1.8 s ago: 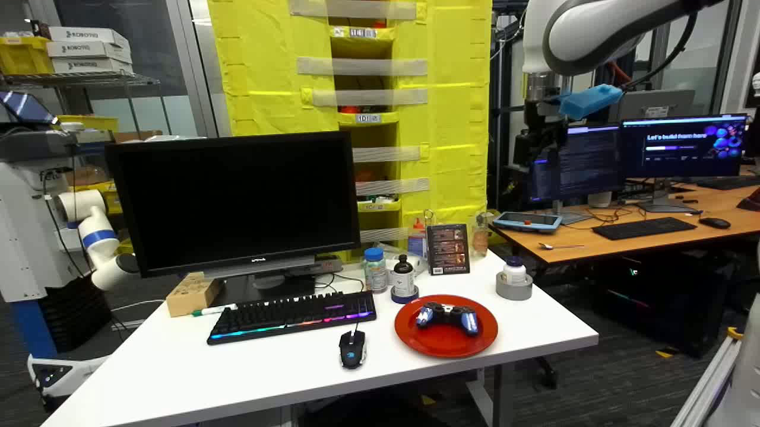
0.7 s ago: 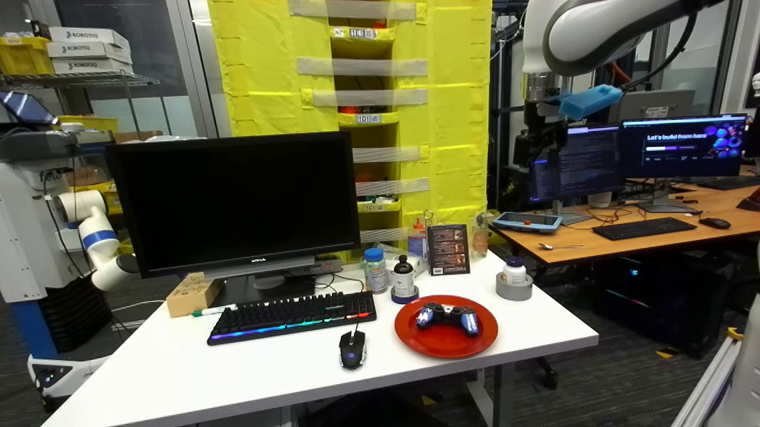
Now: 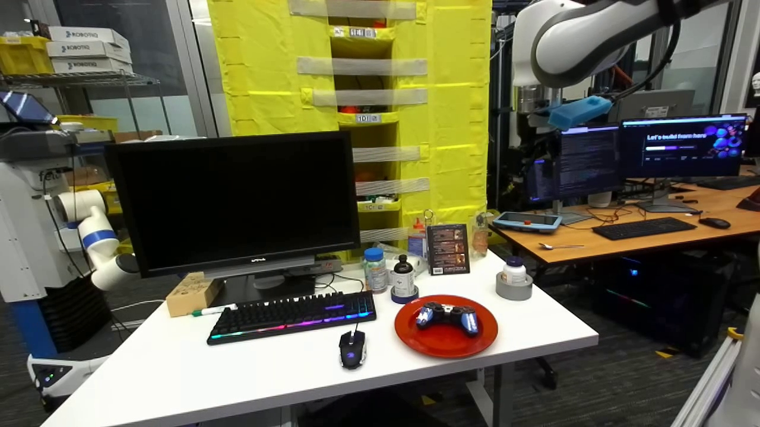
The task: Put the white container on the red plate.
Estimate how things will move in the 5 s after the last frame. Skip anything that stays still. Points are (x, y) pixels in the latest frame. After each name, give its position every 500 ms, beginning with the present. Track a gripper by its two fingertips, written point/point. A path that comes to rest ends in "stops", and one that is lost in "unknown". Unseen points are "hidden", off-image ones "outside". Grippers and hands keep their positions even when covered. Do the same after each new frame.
black robot gripper: (512, 193)/(549, 193) (508, 188)/(544, 188) (515, 186)/(550, 186) (518, 205)/(552, 205) (513, 222)/(547, 221) (510, 226)/(543, 225) (507, 232)/(540, 231) (503, 238)/(537, 237) (502, 248)/(537, 247) (502, 257)/(537, 255) (500, 259)/(531, 257)

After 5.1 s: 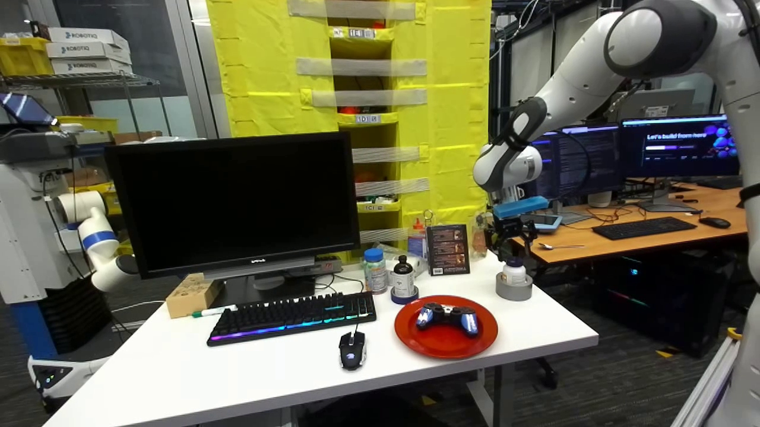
white bottle with dark cap: (514, 276) (514, 276) (514, 273) (511, 258) (509, 237) (501, 236) (486, 235) (478, 245) (468, 296) (472, 316) (456, 317)
black robot gripper: (500, 260)/(530, 257) (507, 262)/(522, 261) (507, 259)/(521, 258) (504, 242)/(519, 241) (502, 222)/(519, 221) (493, 222)/(509, 220) (479, 222)/(494, 218) (471, 231)/(486, 227) (460, 278)/(477, 274) (461, 296)/(480, 292) (445, 298)/(465, 293)

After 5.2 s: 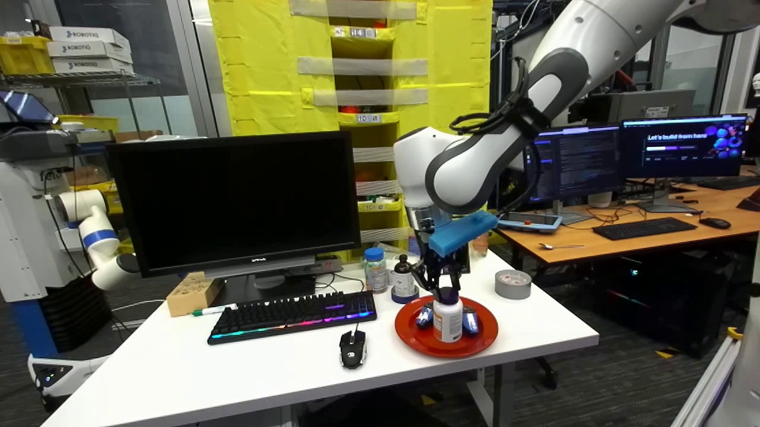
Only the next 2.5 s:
black robot gripper: (437, 297)/(457, 292) (432, 292)/(452, 288) (427, 288)/(446, 284) (419, 286)/(450, 281) (422, 282)/(460, 270) (425, 261)/(470, 255)

